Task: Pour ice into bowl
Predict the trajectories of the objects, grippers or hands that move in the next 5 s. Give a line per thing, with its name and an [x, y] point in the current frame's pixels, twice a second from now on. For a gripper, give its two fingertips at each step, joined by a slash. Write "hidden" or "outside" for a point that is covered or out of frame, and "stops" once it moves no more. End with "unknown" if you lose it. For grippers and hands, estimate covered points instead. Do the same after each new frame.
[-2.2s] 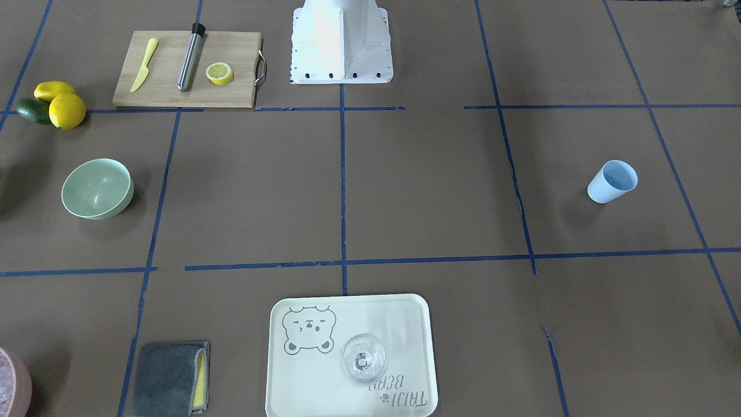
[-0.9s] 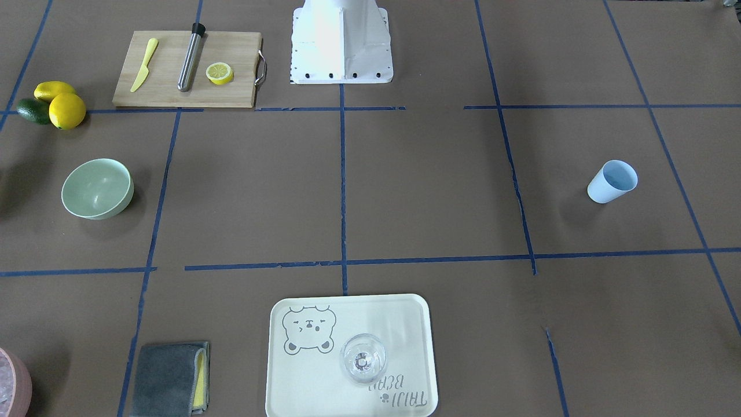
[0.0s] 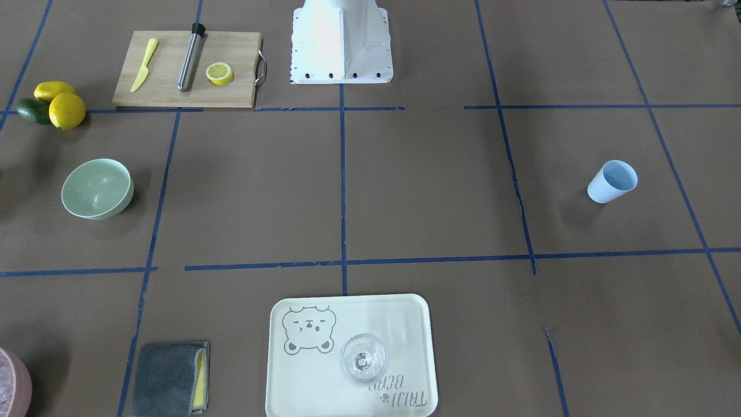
pale green bowl: [97, 189] [97, 189] [97, 189] [102, 184] [136, 188] [193, 198] [301, 193] [410, 185] [428, 183] [439, 182] [439, 182]
robot's right gripper: outside [46, 187]/outside [72, 192]/[31, 213] [75, 202]/[63, 209] [83, 210]/[81, 211] [153, 220]/[151, 221] [270, 207]/[268, 208] [380, 192]/[378, 192] [410, 186]/[406, 187] [421, 187]/[400, 191] [364, 202]/[317, 215]

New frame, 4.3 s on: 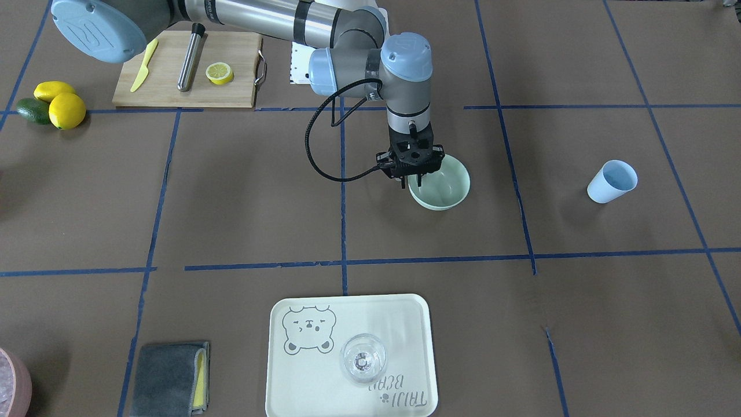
robot's left gripper: outside outside outside outside outside outside [734, 168]/[683, 154] [672, 167]/[628, 162] [649, 162]/[607, 161] [637, 162]/[599, 162] [628, 172]/[591, 173]
robot's right gripper: [413, 186]/[406, 187] [406, 194]/[364, 202] [226, 230]/[173, 251] outside outside outside outside outside outside stops

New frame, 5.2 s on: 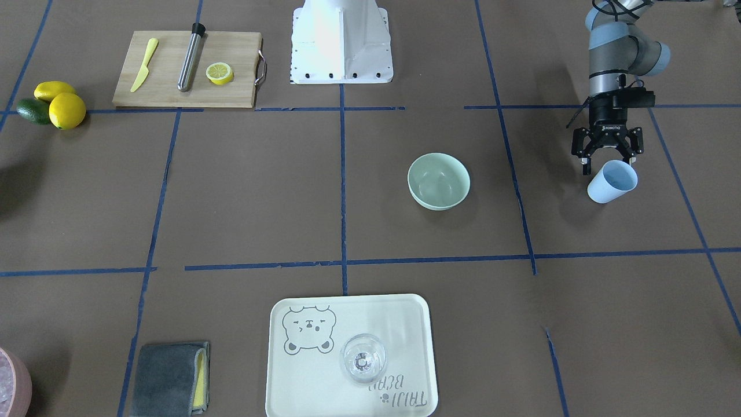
light blue cup: [613, 182] [613, 182] [614, 183] [613, 182] [601, 176] [588, 170] [571, 166] [539, 166] [518, 169] [508, 176] [499, 175]
clear ice cubes: hidden hidden hidden hidden hidden hidden [572, 168] [539, 167] hidden hidden hidden
robot's left gripper: [626, 174]/[589, 175] [626, 181]/[589, 183] [631, 189]/[594, 192] [629, 194]/[593, 197] [625, 198]/[596, 200] [606, 194]/[581, 193] [587, 185]/[555, 182] [553, 185]/[520, 179] [535, 191]/[505, 186] [529, 196]/[503, 196] [511, 193]/[491, 196]

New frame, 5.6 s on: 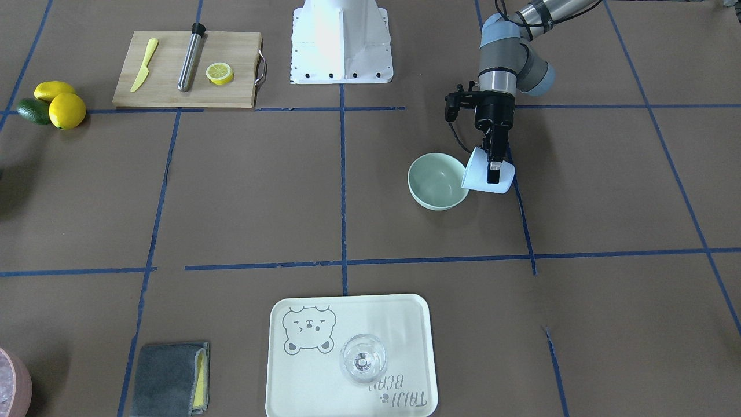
light blue cup: [487, 173] [478, 172] [478, 169] [480, 167] [475, 156] [466, 138] [457, 120] [488, 122] [540, 134] [583, 148] [610, 167]
robot's left gripper: [495, 186]/[487, 192] [482, 185]/[482, 192] [477, 184]/[485, 192] [480, 182]/[490, 190] [485, 166]/[488, 179] [487, 155]/[464, 163] [466, 141]/[434, 132] [458, 137]/[432, 120] [507, 154]/[482, 141] [602, 168]/[575, 162] [644, 183]/[616, 183]

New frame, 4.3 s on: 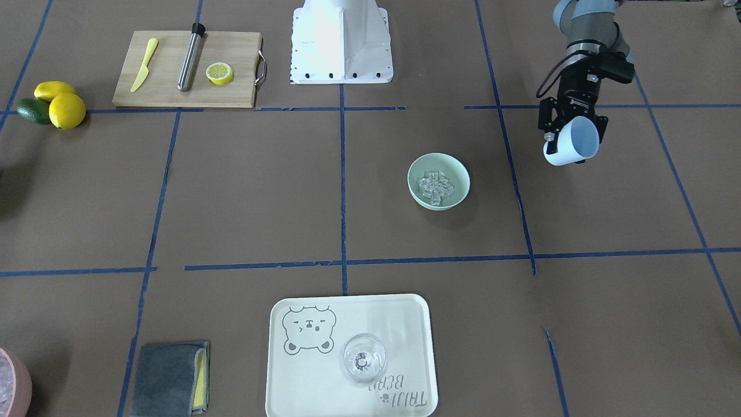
light blue cup: [573, 141] [600, 160] [627, 179] [622, 184] [619, 184] [615, 185] stops
robot's left gripper: [566, 162]/[540, 153] [639, 178]/[611, 177] [639, 193]/[612, 193] [630, 200]/[603, 201] [628, 201]/[602, 201] [633, 196]/[596, 197] [635, 189]/[596, 188] [655, 183]/[611, 180] [711, 188]/[657, 182] outside outside

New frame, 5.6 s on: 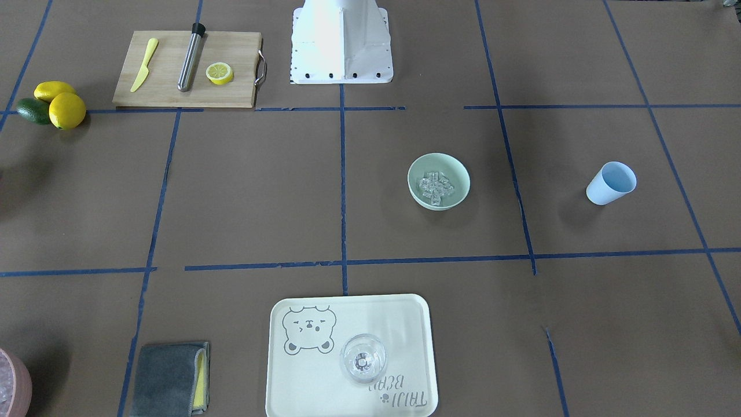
pale green bowl: [439, 182] [439, 182] [439, 182] [439, 182] [439, 182] [439, 184] [440, 189] [441, 194] [328, 201] [188, 209] [117, 213]
clear ice cubes: [435, 188] [435, 188] [435, 188] [435, 188] [435, 188] [436, 190] [436, 195] [436, 199] [331, 206] [198, 213] [132, 217]
robot's right gripper: outside [124, 171]/[74, 204] [291, 156]/[244, 179] [396, 150]/[351, 162] [433, 180]/[393, 187] [423, 184]/[394, 188] [412, 187]/[410, 187] [407, 202]/[405, 203] [314, 227]/[312, 228] [152, 242]/[150, 243] [63, 231]/[61, 232]

